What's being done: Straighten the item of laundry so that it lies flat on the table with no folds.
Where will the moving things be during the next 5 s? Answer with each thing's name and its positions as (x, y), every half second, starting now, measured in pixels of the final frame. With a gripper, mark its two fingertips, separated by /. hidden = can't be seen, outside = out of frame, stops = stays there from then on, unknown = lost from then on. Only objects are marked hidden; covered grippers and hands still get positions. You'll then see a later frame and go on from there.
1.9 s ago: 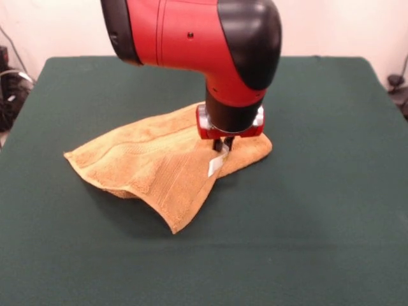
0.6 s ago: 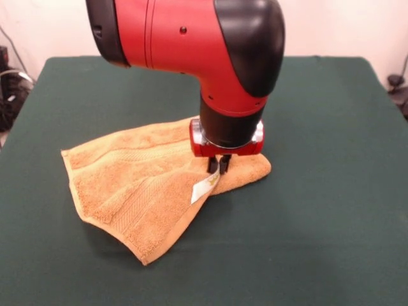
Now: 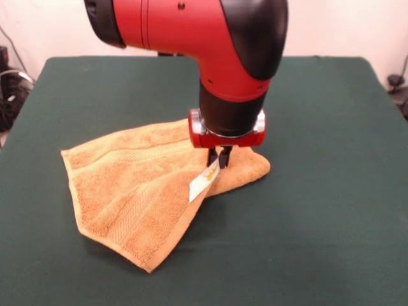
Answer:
orange towel: (155, 184) (154, 185) (155, 185) (155, 185) (155, 185) (154, 187) (154, 189) (154, 191) (155, 193) (158, 194) (160, 194)
gripper: (219, 169)/(219, 169) (217, 160)/(217, 160) (217, 160)/(217, 160) (217, 161)/(217, 161) (217, 161)/(217, 161) (216, 164)/(216, 164) (215, 179)/(215, 179) (213, 190)/(213, 190) (212, 198)/(212, 198) (217, 214)/(217, 214) (224, 216)/(224, 216)

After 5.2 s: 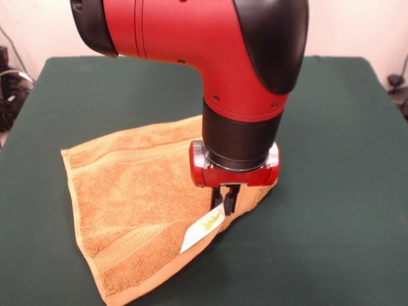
orange towel: (161, 194) (161, 194) (161, 194) (160, 198) (160, 200) (160, 201) (160, 201) (163, 201) (175, 206) (193, 218) (194, 219)
gripper: (225, 217)/(225, 217) (224, 217)/(224, 217) (224, 217)/(224, 217) (224, 230)/(224, 230) (223, 240)/(223, 240) (224, 242)/(224, 242) (224, 243)/(224, 243) (229, 244)/(229, 244) (265, 249)/(265, 249) (303, 249)/(303, 249) (302, 249)/(302, 249)

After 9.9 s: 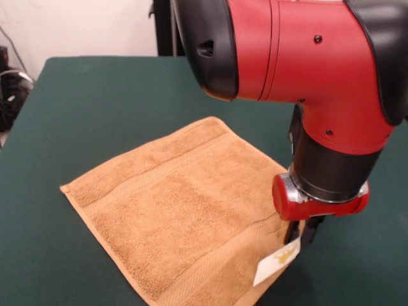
gripper: (302, 249)/(302, 249) (318, 248)/(288, 251) (318, 247)/(288, 251) (318, 247)/(288, 250) (315, 247)/(282, 249) (312, 247)/(279, 249) stops

